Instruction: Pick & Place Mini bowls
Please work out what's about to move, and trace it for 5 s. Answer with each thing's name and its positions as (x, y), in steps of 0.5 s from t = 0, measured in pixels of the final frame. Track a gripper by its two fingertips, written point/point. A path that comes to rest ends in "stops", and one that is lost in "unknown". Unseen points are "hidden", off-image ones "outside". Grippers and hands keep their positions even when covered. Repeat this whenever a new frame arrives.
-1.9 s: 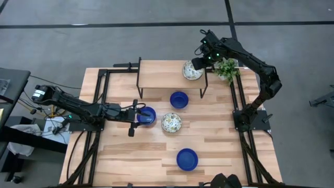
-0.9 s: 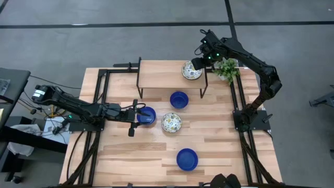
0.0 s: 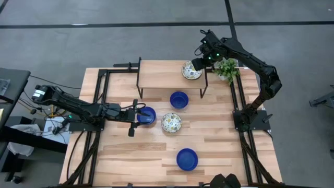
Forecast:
robot's right gripper: (198, 67)/(200, 66) (197, 66)/(202, 64) (197, 66)/(203, 64) (201, 62)/(206, 59) (211, 44)/(218, 41) (224, 42)/(231, 38) (215, 44)/(220, 40) (212, 47)/(216, 43) (216, 43)/(221, 40) (211, 55)/(218, 50) (192, 98)/(195, 91)

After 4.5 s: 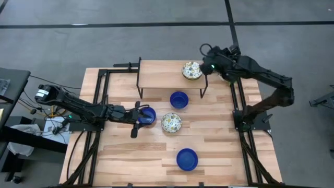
robot's left gripper: (153, 119)/(152, 124) (153, 122)/(152, 127) (158, 125)/(157, 130) (165, 129)/(164, 134) (166, 126)/(164, 131) (167, 124)/(166, 129) (167, 124)/(165, 128) (167, 128)/(166, 131) (168, 132)/(168, 132) (167, 138)/(167, 138) (169, 138)/(168, 139)
robot's right gripper: (211, 55)/(218, 50) (192, 98)/(195, 91) (185, 129)/(187, 123) (186, 136)/(186, 130) (186, 136)/(187, 131) (186, 136)/(187, 131) (186, 136)/(187, 131) (186, 136)/(187, 131) (186, 136)/(187, 131) (185, 134)/(186, 129) (184, 133)/(185, 128)

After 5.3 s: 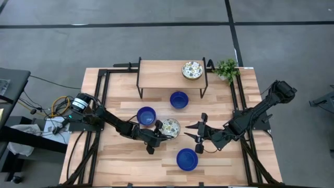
white floral bowl: (170, 129) (166, 129) (165, 135) (165, 134) (164, 132) (164, 130) (165, 128) (166, 124) (168, 125) (173, 125) (180, 119)
robot's left gripper: (168, 139)/(168, 139) (163, 139)/(163, 139) (161, 145)/(161, 145) (161, 143)/(161, 143) (161, 143)/(161, 143) (162, 139)/(161, 139) (163, 137)/(163, 137) (165, 134)/(165, 134) (167, 135)/(167, 136) (167, 133)/(167, 135) (161, 126)/(161, 130)
robot's right gripper: (184, 132)/(185, 127) (183, 120)/(184, 116) (179, 117)/(180, 113) (170, 126)/(171, 122) (170, 127)/(171, 123) (173, 129)/(175, 125) (172, 125)/(174, 121) (173, 121)/(174, 118) (173, 119)/(173, 119) (178, 120)/(178, 120) (184, 113)/(184, 113)

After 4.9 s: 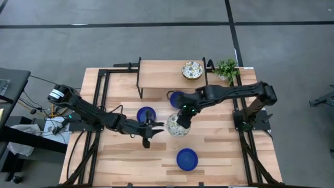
white floral bowl: (178, 125) (188, 98) (193, 75) (193, 65) (193, 64) (194, 67) stops
robot's left gripper: (164, 126)/(163, 130) (152, 121)/(152, 125) (152, 116)/(152, 120) (153, 110)/(153, 113) stops
robot's right gripper: (182, 115)/(182, 115) (194, 92)/(194, 92) (201, 69)/(201, 69) (198, 56)/(198, 56) (199, 61)/(199, 61) (201, 62)/(201, 62) (200, 63)/(200, 63) (200, 63)/(201, 63) (201, 62)/(202, 61) (204, 62)/(206, 61) (199, 51)/(201, 50)

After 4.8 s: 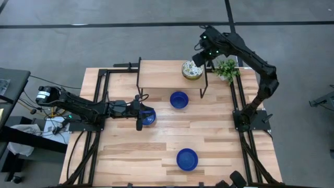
blue bowl: (146, 116) (146, 116) (146, 116) (146, 116) (146, 116) (146, 116) (146, 116) (147, 116) (151, 116) (156, 103) (158, 72)
robot's left gripper: (154, 110)/(155, 113) (153, 111)/(154, 114) (152, 115)/(153, 118) (153, 116)/(153, 119) (155, 120)/(155, 123) (149, 126)/(149, 129) (148, 125)/(148, 128) (146, 122)/(146, 125) (146, 128)/(146, 128) (160, 116)/(160, 116) (161, 81)/(161, 81)
robot's right gripper: (202, 58)/(203, 57) (197, 57)/(198, 56) (190, 101)/(191, 99) (189, 117)/(189, 115) (186, 120)/(186, 119) (187, 125)/(188, 123) stops

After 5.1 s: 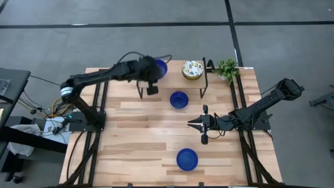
robot's left gripper: (160, 79)/(160, 79) (159, 78)/(159, 80) (158, 74)/(159, 79) (152, 91)/(153, 96) (152, 126)/(152, 132) stops
robot's right gripper: (187, 124)/(187, 123) (187, 124)/(187, 123) (187, 124)/(187, 123) (188, 126)/(188, 124) (193, 136)/(193, 134) (190, 151)/(190, 147) (188, 157)/(189, 150) (190, 153)/(191, 148) (191, 158)/(191, 153) (198, 166)/(196, 161) (198, 162)/(196, 157)

